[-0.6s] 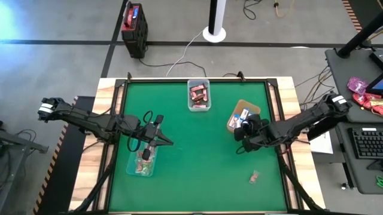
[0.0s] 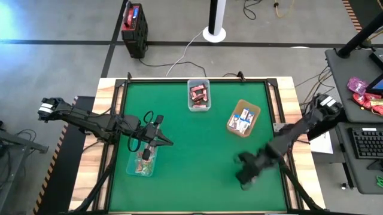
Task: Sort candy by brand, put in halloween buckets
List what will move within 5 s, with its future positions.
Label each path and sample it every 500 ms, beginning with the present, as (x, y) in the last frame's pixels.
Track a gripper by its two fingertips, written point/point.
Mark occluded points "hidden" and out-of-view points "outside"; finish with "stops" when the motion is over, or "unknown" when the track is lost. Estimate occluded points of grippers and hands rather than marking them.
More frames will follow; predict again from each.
small pink wrapped candy: (254, 177) hidden hidden hidden hidden hidden hidden (191, 155) (188, 156) (174, 156) hidden
robot's left gripper: (173, 144)/(173, 144) (173, 144)/(173, 144) (173, 144)/(173, 144) (173, 144)/(173, 144) (173, 144)/(173, 144) (177, 155)/(177, 155) (188, 155)/(185, 162) (190, 151)/(188, 158) (189, 154)/(189, 155) (164, 156)/(164, 156) (142, 148)/(143, 149)
robot's right gripper: (243, 179)/(244, 178) (258, 183)/(263, 182) (248, 174)/(256, 173) (246, 171)/(254, 171) (242, 175)/(247, 174) (221, 165)/(221, 165) (195, 158)/(195, 158) (192, 158)/(192, 158) (192, 157)/(192, 156) (192, 155)/(192, 147) (192, 152)/(192, 144)

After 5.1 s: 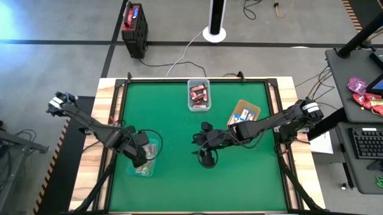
robot's left gripper: (142, 146)/(143, 149) (143, 148)/(145, 153) (175, 133)/(175, 140) (157, 116)/(158, 122) (148, 111)/(150, 117) (150, 117)/(151, 122) stops
robot's right gripper: (192, 152)/(192, 144) (188, 146)/(190, 138) (189, 145)/(187, 136) (215, 136)/(213, 127) (237, 133)/(235, 124) (248, 137)/(246, 128) (248, 140)/(245, 131) stops

